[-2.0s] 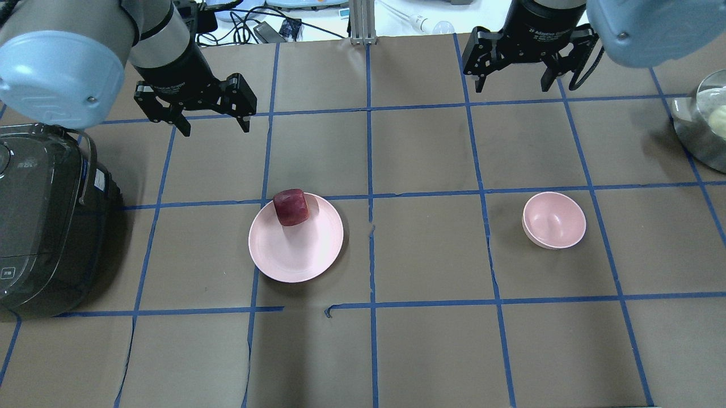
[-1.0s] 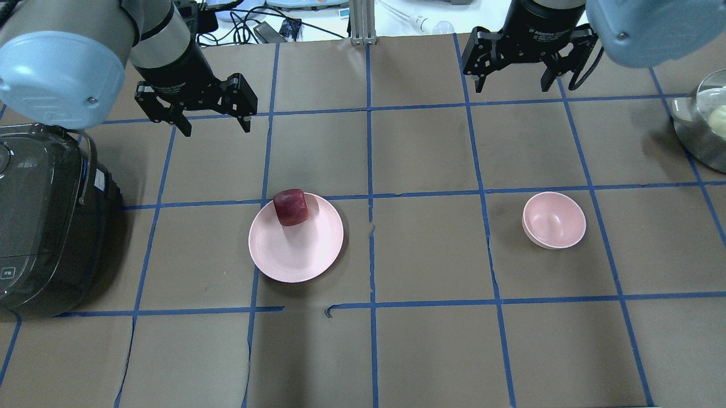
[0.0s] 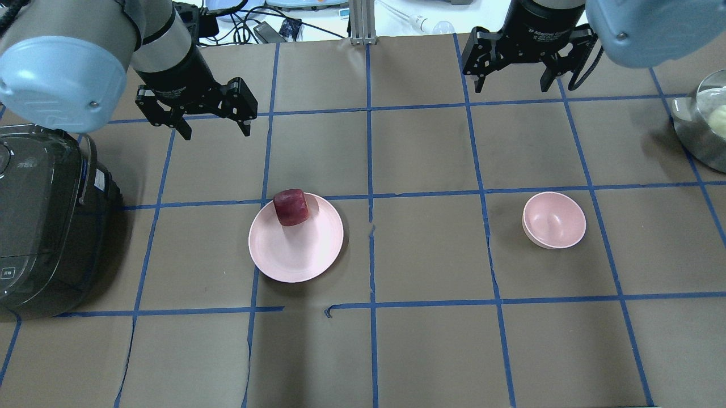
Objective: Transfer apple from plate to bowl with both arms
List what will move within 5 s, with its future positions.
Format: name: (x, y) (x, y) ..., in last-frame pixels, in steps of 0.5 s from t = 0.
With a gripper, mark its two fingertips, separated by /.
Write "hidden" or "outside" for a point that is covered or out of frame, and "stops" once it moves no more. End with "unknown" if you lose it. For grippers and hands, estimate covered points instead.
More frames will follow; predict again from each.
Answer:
small pink bowl: (554, 220) (554, 220) (554, 220) (554, 220) (554, 220) (554, 220) (552, 219) (542, 211) (520, 205) (447, 211) (428, 222)
robot's left gripper: (192, 136)/(246, 132) (195, 136)/(248, 132) (197, 138)/(250, 133) (206, 143)/(257, 138) (212, 147)/(263, 142) (221, 155)/(271, 148) (247, 186)/(293, 179) (268, 199)/(308, 188) (270, 207)/(309, 196) (277, 211)/(309, 203) (279, 204)/(307, 198)
robot's right gripper: (482, 85)/(541, 86) (482, 85)/(541, 86) (486, 85)/(545, 86) (539, 89)/(597, 88) (578, 137)/(628, 139) (566, 199)/(608, 200) (573, 222)/(585, 222) (578, 220)/(580, 220) (550, 203)/(552, 203) (476, 210)/(478, 211) (450, 218)/(463, 219)

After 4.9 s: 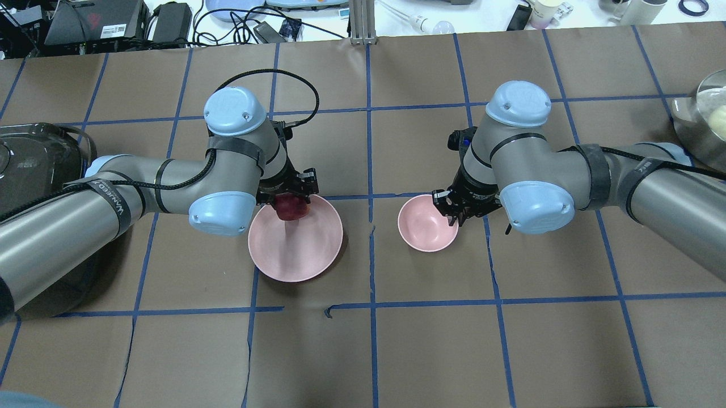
dark red apple: (290, 204) (304, 192) (348, 187) (395, 189) (423, 202) (427, 214) (425, 219) stops
robot's left gripper: (278, 206)/(307, 200) (290, 194)/(319, 188) (334, 188)/(363, 179) (383, 188)/(412, 174) (409, 206)/(438, 192) (413, 218)/(441, 205) (406, 223)/(438, 210) (392, 205)/(433, 188) (322, 176)/(369, 169) (213, 136)/(265, 137) (169, 113)/(226, 113)
robot's right gripper: (455, 217)/(460, 218) (449, 198)/(479, 200) (476, 113)/(527, 113) (491, 78)/(551, 77) (492, 82)/(554, 82) stops

